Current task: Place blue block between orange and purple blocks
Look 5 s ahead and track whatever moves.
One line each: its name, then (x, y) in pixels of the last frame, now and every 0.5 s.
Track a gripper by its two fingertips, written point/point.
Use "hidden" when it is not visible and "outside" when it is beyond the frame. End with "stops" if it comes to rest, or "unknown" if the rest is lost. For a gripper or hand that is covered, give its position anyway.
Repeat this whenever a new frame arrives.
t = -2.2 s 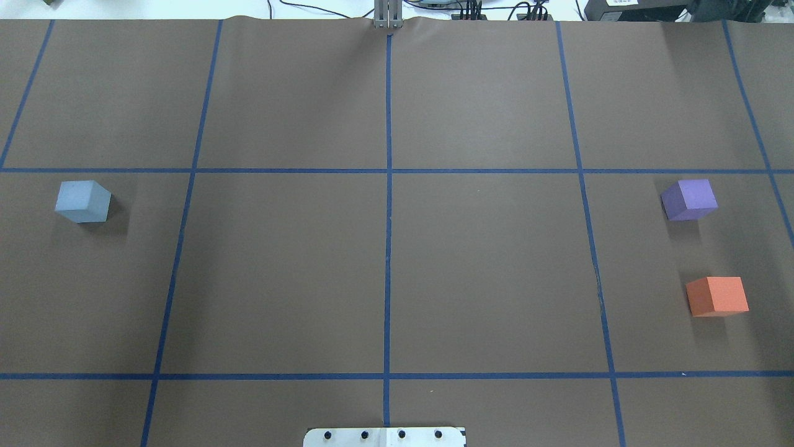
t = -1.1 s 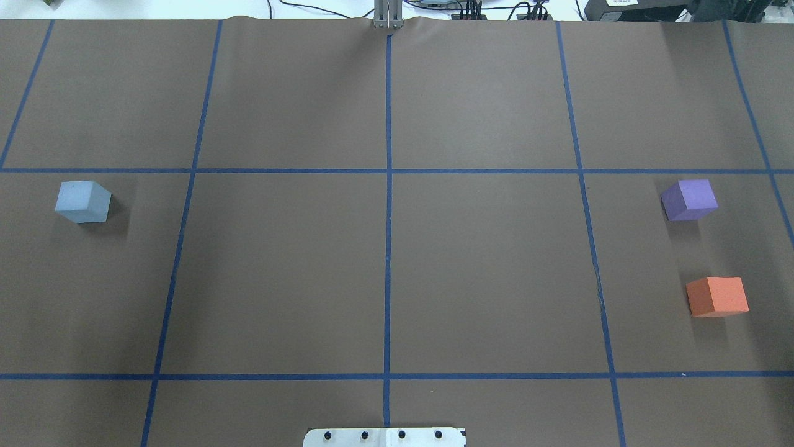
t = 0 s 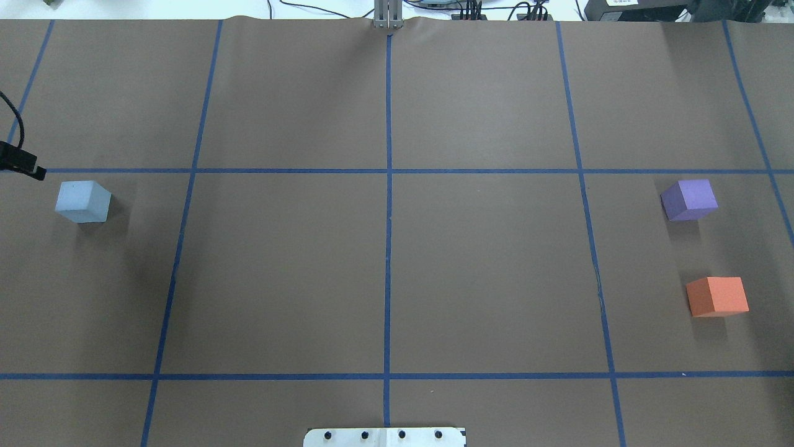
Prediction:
light blue block: (83, 201) (83, 201) (83, 201) (94, 194) (135, 168) (209, 177) (295, 205) (386, 234) stops
robot's left gripper: outside/(42, 176) (59, 187)/(102, 187) (69, 201)/(111, 202) (85, 198)/(112, 200) (122, 167)/(149, 168) (238, 189)/(265, 189) (350, 231)/(378, 231) (378, 240)/(404, 239) (364, 227)/(408, 226) (275, 186)/(329, 194) (82, 141)/(135, 159)
robot's right gripper: outside outside outside outside outside outside outside outside outside (765, 166)/outside (622, 163)/(666, 160)

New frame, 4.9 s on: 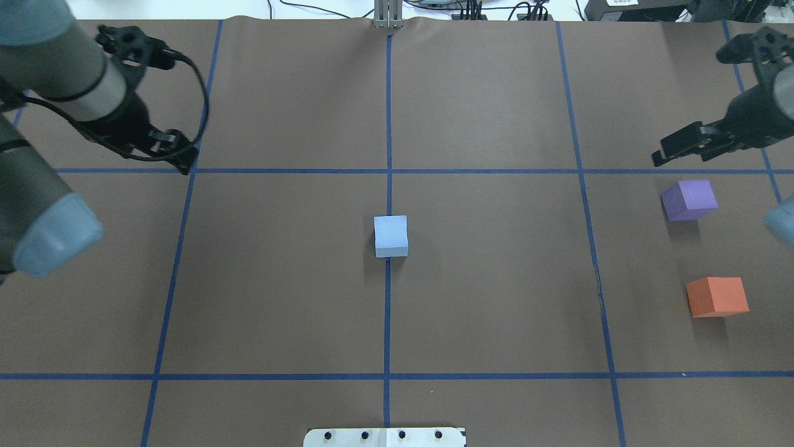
light blue block: (391, 236) (391, 236) (391, 236) (391, 236) (391, 236) (390, 236) (404, 220) (495, 181) (636, 186) (722, 209) (724, 228)
robot's left gripper: (131, 153)/(185, 169) outside outside outside outside outside outside outside outside stops
robot's right gripper: (655, 161)/(698, 156) (528, 177)/(578, 175) (431, 222)/(482, 219) (373, 234)/(422, 231) (366, 243)/(412, 239) (368, 247)/(404, 244) (386, 231)/(415, 229) (468, 194)/(499, 190) (625, 188)/(656, 181) (708, 223)/(738, 219) (705, 239)/(734, 238)

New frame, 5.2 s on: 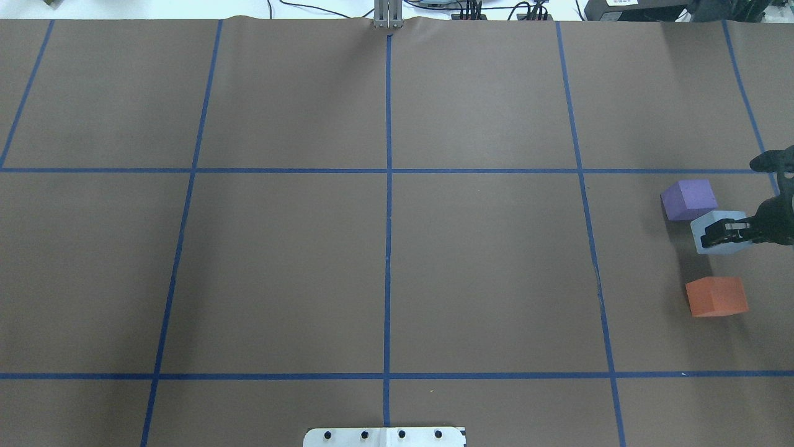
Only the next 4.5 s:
light blue block: (721, 232) (704, 243) (698, 247) stops
robot's right gripper: (698, 244)/(726, 243) (683, 254)/(711, 252) (677, 252)/(719, 249) (711, 234)/(755, 229) outside outside stops

